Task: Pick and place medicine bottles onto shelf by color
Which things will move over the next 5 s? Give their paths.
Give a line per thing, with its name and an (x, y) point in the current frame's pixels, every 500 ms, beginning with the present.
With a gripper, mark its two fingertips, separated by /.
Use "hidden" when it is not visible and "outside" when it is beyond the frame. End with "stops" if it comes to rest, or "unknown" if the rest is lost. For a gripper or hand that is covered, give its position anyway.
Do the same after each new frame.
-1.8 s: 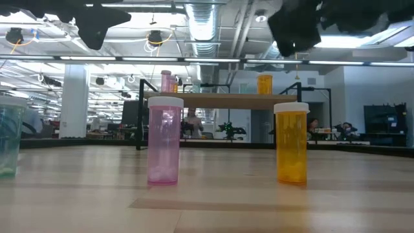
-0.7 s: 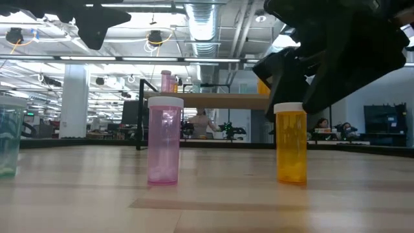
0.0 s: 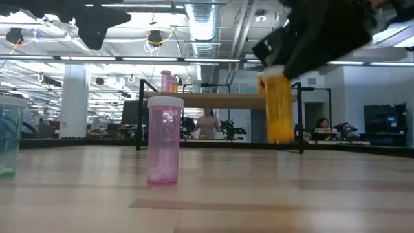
slim orange medicine bottle: (279, 105) (235, 37) (226, 50) (221, 72) (224, 86) (225, 90) stops
robot's left gripper: (130, 16)/(123, 0) (130, 15)/outside (130, 15)/outside (130, 15)/outside (130, 15)/outside (130, 15)/outside (130, 15)/outside (130, 15)/outside (128, 16)/outside (131, 18)/(125, 2) (133, 35)/(127, 20)
robot's right gripper: (282, 81)/(265, 88) (240, 21)/(237, 27) (227, 39)/(229, 42) (219, 67)/(221, 69) (224, 79)/(227, 81) (223, 84)/(226, 86) (225, 84)/(230, 87) (222, 57)/(226, 62) outside/(234, 9) outside outside

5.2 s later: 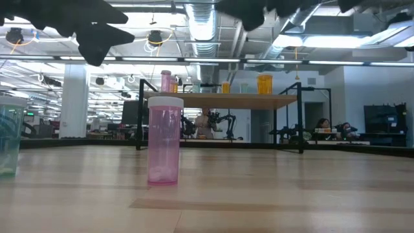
pink medicine bottle: (164, 141) (164, 141) (164, 141) (164, 141) (165, 141) (183, 109) (218, 51) (229, 61) (231, 79) (232, 85) (232, 85)
robot's left gripper: (133, 37)/(127, 22) (134, 33)/(127, 17) (133, 32)/(126, 16) (134, 32)/(127, 15) (134, 32)/(127, 16) (134, 32)/(127, 16) (134, 32)/(127, 15) (135, 28)/(128, 12) stops
robot's right gripper: outside/(216, 6) (214, 13)/(191, 37) (182, 55)/(162, 74) (171, 98)/(157, 108) (168, 108)/(159, 113) (187, 92)/(179, 97) (219, 28)/(216, 34) (232, 54)/(233, 56) (228, 76)/(230, 78) (229, 78)/(231, 80) (229, 78)/(232, 80)

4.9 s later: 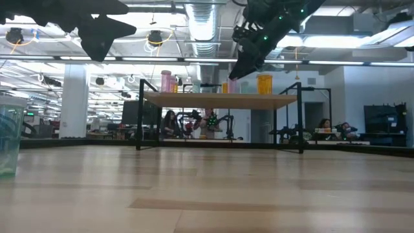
green medicine bottle: (6, 137) (6, 137) (6, 137) (6, 137) (6, 137) (6, 137) (6, 137) (5, 135) (1, 126) hidden hidden
robot's left gripper: (135, 29)/(128, 12) (135, 29)/(128, 12) (135, 29)/(128, 12) (132, 14)/outside outside outside (73, 26)/outside (29, 98)/outside (19, 117)/outside (3, 109)/outside outside
robot's right gripper: (229, 78)/(232, 80) (232, 70)/(235, 73) (240, 18)/(241, 27) outside outside outside outside outside outside outside outside

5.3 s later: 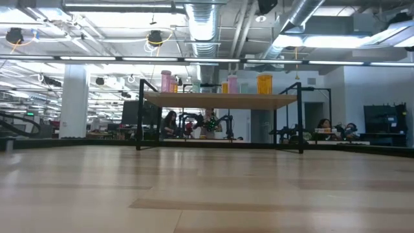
wide orange medicine bottle: hidden hidden hidden hidden hidden hidden hidden (190, 45) (189, 62) (188, 79) (189, 83)
robot's left gripper: outside outside outside outside outside (111, 30)/(111, 18) (167, 14)/(169, 4) (186, 53)/(189, 48) (186, 76)/(189, 73) (184, 81)/(187, 79) (188, 81)/(191, 78)
robot's right gripper: outside outside outside outside outside outside outside outside/(237, 12) stops

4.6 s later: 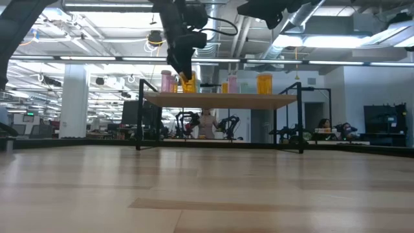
robot's left gripper: (186, 81)/(188, 79) (188, 81)/(191, 78) (195, 66)/(198, 62) (189, 27)/(189, 20) (139, 8)/outside (86, 51)/(69, 33) (58, 65)/(33, 47) outside outside outside outside
robot's right gripper: outside/(238, 12) outside/(238, 13) outside/(238, 13) (245, 3)/(239, 17) outside/(238, 14) outside outside/(223, 3) outside/(223, 10) outside/(224, 13) (237, 3)/(226, 17) (235, 5)/(225, 18)

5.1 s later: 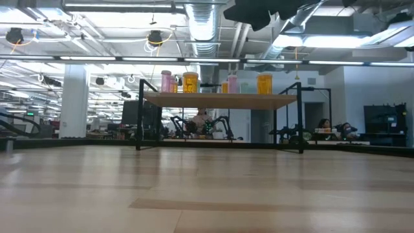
green medicine bottle: hidden hidden hidden hidden hidden hidden (16, 36) (167, 27) (203, 22) (207, 32) (210, 24)
robot's left gripper: outside outside outside outside outside outside outside (174, 36)/(173, 28) (210, 30)/(209, 23) (214, 38)/(213, 31) (216, 29)/(215, 21)
robot's right gripper: (235, 5)/(225, 17) (235, 6)/(225, 18) (234, 7)/(225, 20) (234, 6)/(224, 19) (234, 7)/(225, 20) (235, 7)/(225, 20) outside outside outside outside/(224, 13) outside/(218, 10)

